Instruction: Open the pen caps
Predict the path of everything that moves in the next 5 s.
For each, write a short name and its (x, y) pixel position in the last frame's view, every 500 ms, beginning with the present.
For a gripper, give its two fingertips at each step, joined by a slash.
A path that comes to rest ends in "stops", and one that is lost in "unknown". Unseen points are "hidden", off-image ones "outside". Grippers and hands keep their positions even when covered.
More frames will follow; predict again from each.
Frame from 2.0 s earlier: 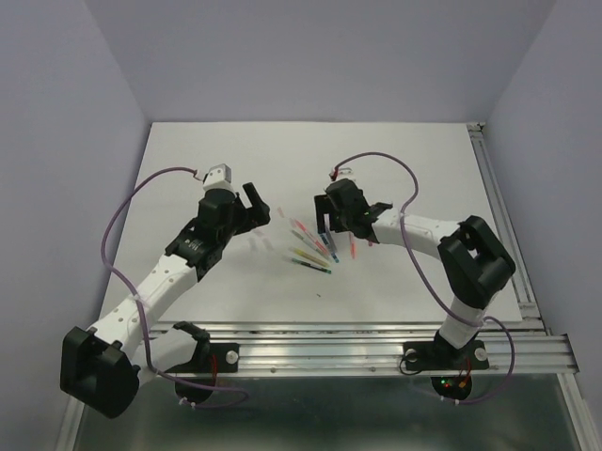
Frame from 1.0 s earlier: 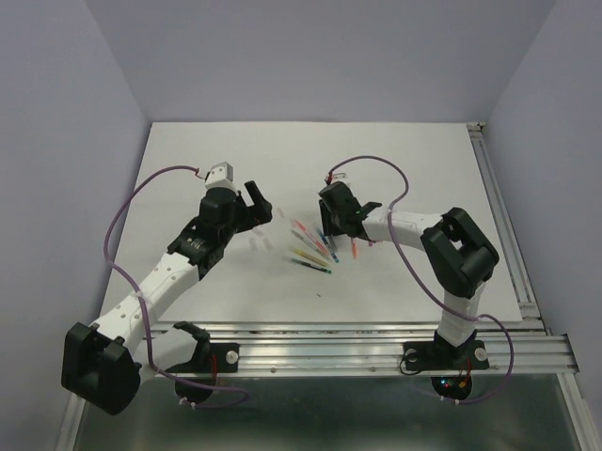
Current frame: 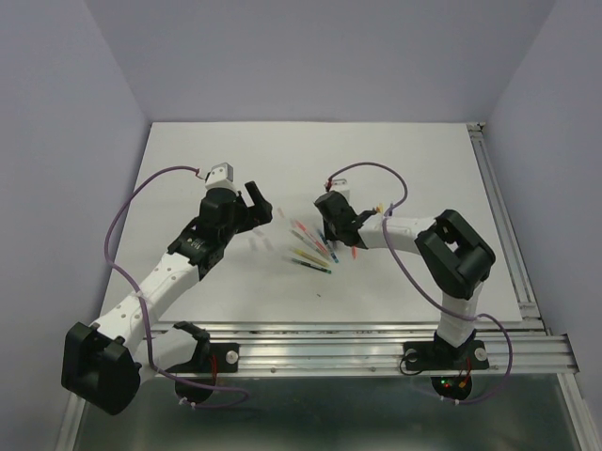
purple-grey pen: (334, 235) (336, 235) (332, 232) (318, 241) (312, 245) (310, 255) (314, 274) (336, 258) (358, 241) (362, 238) (364, 238)
robot's left gripper: (241, 213)/(270, 205) (243, 213)/(271, 206) (257, 216)/(282, 214) (279, 222)/(297, 222) (297, 228)/(306, 228) (303, 231)/(304, 230) (289, 212)/(291, 210) (262, 204)/(265, 202) (254, 232)/(257, 231) (263, 222)/(266, 221) (265, 226)/(270, 224)
robot's right gripper: (329, 231)/(335, 231) (335, 233)/(337, 232) (327, 222)/(329, 221) (313, 243)/(314, 241) (304, 243)/(305, 242) (302, 248)/(303, 246) (305, 299)/(306, 298) (321, 283)/(323, 283) (352, 239)/(355, 239) (361, 231)/(363, 231) (362, 233)/(367, 233)

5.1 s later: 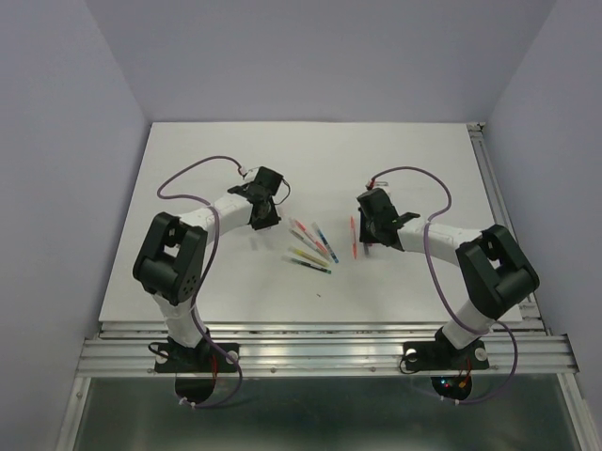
blue pen: (326, 242) (326, 242) (326, 242) (326, 242) (326, 242) (327, 243) (329, 243) (332, 243) (337, 241) (323, 259) (317, 256)
robot's left gripper: (266, 225)/(271, 224) (264, 228)/(271, 226) (258, 210)/(287, 201) (246, 220)/(274, 211) (247, 221)/(275, 213) (247, 221)/(275, 212) (247, 221)/(275, 212) (248, 221)/(276, 212) (267, 220)/(291, 215) (297, 228)/(318, 224) (305, 225)/(317, 223)
robot's right gripper: (362, 234)/(367, 234) (356, 220)/(374, 220) (340, 220)/(367, 214) (315, 222)/(342, 214) (316, 228)/(343, 220) (318, 234)/(339, 226) (327, 241)/(341, 237) (329, 242)/(331, 241) (333, 236)/(335, 236) (315, 255)/(316, 254) (309, 250)/(310, 250)

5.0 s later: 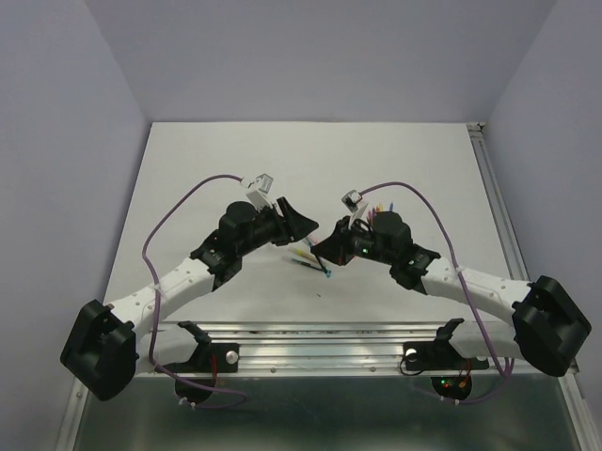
blue pen: (317, 256) (313, 252) (315, 259) (324, 273) (340, 255) (349, 245) stops
robot's left gripper: (305, 225)/(317, 223) (309, 224)/(312, 223) (293, 211)/(297, 209) (272, 196)/(276, 194) (252, 235)/(257, 232) (252, 240)/(257, 238) (255, 237)/(261, 235) (251, 236)/(272, 229) (252, 217)/(280, 207) (248, 232)/(276, 223) (248, 232)/(276, 222)
robot's right gripper: (309, 250)/(310, 250) (307, 245)/(307, 244) (304, 281)/(304, 280) (311, 288)/(312, 288) (340, 238)/(341, 238) (349, 235)/(350, 235) (349, 236)/(356, 235) (332, 231)/(356, 226) (311, 227)/(337, 216) (306, 232)/(331, 219) (310, 234)/(331, 222)

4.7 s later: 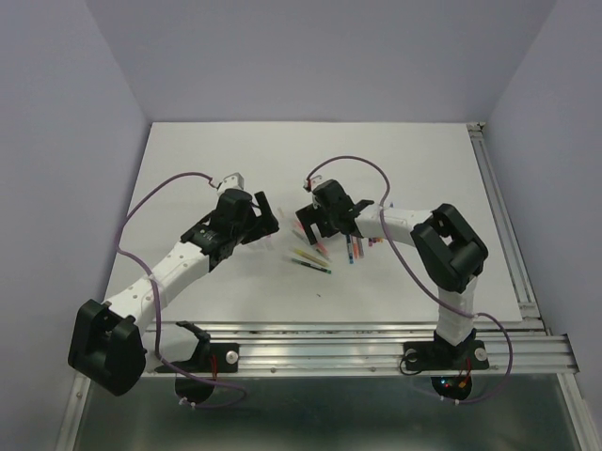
coral double-ended highlighter: (310, 237) (315, 235) (320, 234) (322, 236) (318, 245) (311, 252) (307, 273) (308, 306) (320, 290) (331, 273) (334, 260)
robot's left gripper: (248, 231)/(276, 222) (248, 232)/(276, 222) (248, 232)/(277, 223) (255, 231)/(281, 222) (282, 226)/(303, 220) (296, 224)/(307, 222) (298, 221)/(298, 221) (269, 180)/(270, 180) (260, 212)/(261, 211) (252, 229)/(254, 228) (249, 232)/(257, 228)
robot's right gripper: (309, 236)/(332, 222) (311, 233)/(328, 224) (315, 231)/(316, 230) (322, 229)/(324, 228) (311, 244)/(312, 244) (303, 245)/(304, 245) (300, 247)/(300, 246) (301, 308)/(302, 308) (311, 283)/(312, 282) (325, 268)/(326, 267) (330, 254)/(332, 254)

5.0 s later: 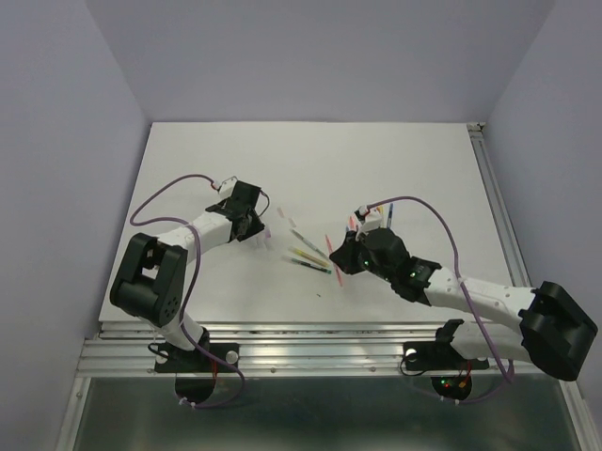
coral double-ended highlighter: (334, 260) (338, 246) (340, 238) (340, 229) (339, 227) (338, 226) (336, 222) (345, 203) (347, 206) (342, 229) (344, 237)
robot's left gripper: (249, 232)/(257, 228) (248, 233)/(264, 225) (287, 232)/(312, 233) (318, 247)/(337, 255) (332, 245)/(344, 252) (336, 248)/(341, 250) (332, 247)/(332, 247) (331, 288)/(332, 288) (296, 261)/(297, 261) (278, 256)/(280, 256) (270, 256)/(271, 256)
robot's right gripper: (330, 253)/(332, 253) (335, 240)/(336, 240) (340, 230)/(342, 230) (342, 220)/(343, 221) (340, 221)/(341, 222) (338, 219)/(339, 220) (338, 214)/(340, 215) (365, 181)/(367, 182) (343, 206)/(345, 206) (343, 228)/(344, 228) (342, 235)/(345, 235)

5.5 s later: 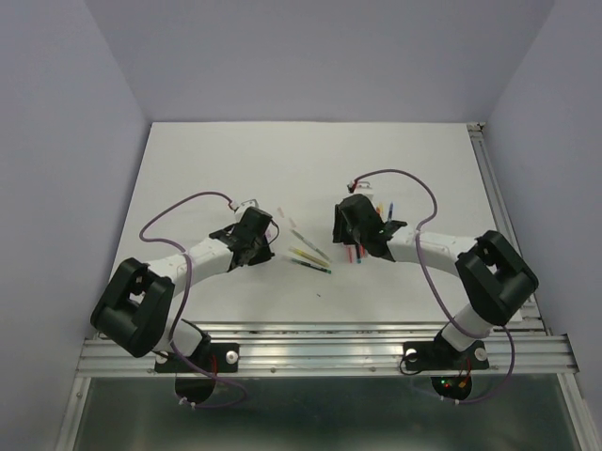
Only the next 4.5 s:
grey-green highlighter: (309, 244) (309, 244) (309, 244) (309, 244) (312, 243) (315, 242) (320, 243) (331, 235) (328, 229) (325, 226)
translucent pale pink cap: (292, 223) (292, 223) (292, 223) (292, 223) (292, 219) (292, 215) (292, 211) (290, 208) hidden hidden
robot's left gripper: (265, 256)/(267, 255) (257, 256)/(266, 254) (252, 256)/(278, 249) (254, 246)/(281, 237) (249, 249)/(276, 238) (249, 249)/(276, 238) (249, 249)/(276, 239) (274, 248)/(299, 244) (312, 254)/(333, 259) (322, 252)/(335, 255)
robot's right gripper: (334, 231)/(349, 231) (328, 223)/(354, 223) (324, 229)/(352, 226) (307, 233)/(333, 222) (303, 240)/(326, 226) (307, 235)/(315, 231) (317, 237)/(317, 237) (331, 221)/(331, 221) (329, 221)/(329, 221) (326, 219)/(326, 219)

